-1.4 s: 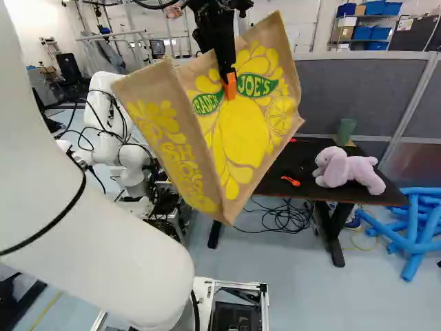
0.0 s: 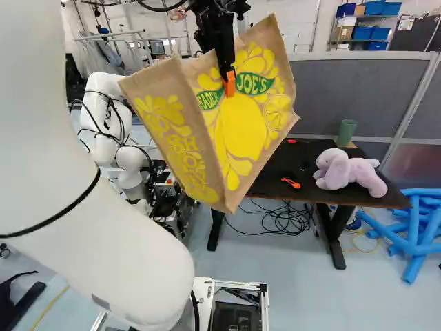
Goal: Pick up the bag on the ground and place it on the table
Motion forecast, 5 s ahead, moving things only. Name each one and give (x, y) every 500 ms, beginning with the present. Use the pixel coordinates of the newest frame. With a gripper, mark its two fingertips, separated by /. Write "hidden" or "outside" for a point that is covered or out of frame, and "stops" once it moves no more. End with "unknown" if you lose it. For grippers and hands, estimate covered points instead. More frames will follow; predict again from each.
burlap tote bag with yellow lemon print: (216, 113) (220, 120) (225, 127) (229, 134) (233, 140) (237, 146) (236, 148) (236, 151) (239, 154) (242, 157) (242, 157)
robot's right gripper: (231, 97)/(232, 97) (226, 104)/(227, 103) (231, 113)/(232, 112) (237, 120)/(238, 120) (240, 126)/(241, 126) (240, 135)/(241, 135) (241, 138)/(241, 138) (239, 143)/(240, 143) (239, 144)/(240, 144) (234, 143)/(245, 144) (230, 139)/(248, 140)

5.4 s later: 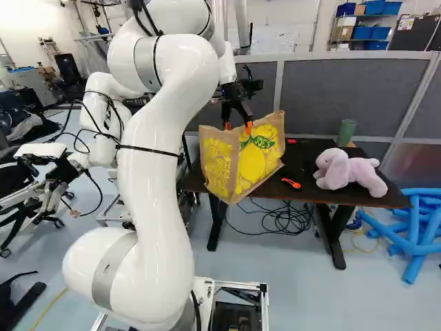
burlap tote bag with yellow lemon print: (242, 157) (242, 157) (242, 157) (242, 157) (242, 157) (242, 154) (245, 145) (248, 136) (249, 129) (250, 126) (250, 126)
robot's right gripper: (230, 136)/(248, 137) (230, 128)/(248, 130) (229, 122)/(248, 122) (229, 111)/(248, 114) (229, 106)/(249, 109) stops

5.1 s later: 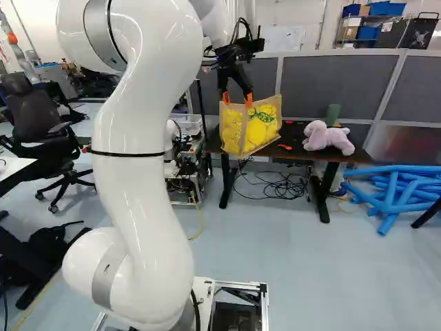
robot's right gripper: (229, 106)/(248, 110) (228, 108)/(248, 112) (225, 110)/(246, 116) (221, 115)/(243, 121) (215, 120)/(239, 128) (209, 127)/(233, 135) (202, 135)/(229, 141) (197, 142)/(225, 147) (194, 148)/(223, 151) (191, 153)/(221, 155) (190, 156)/(221, 157)

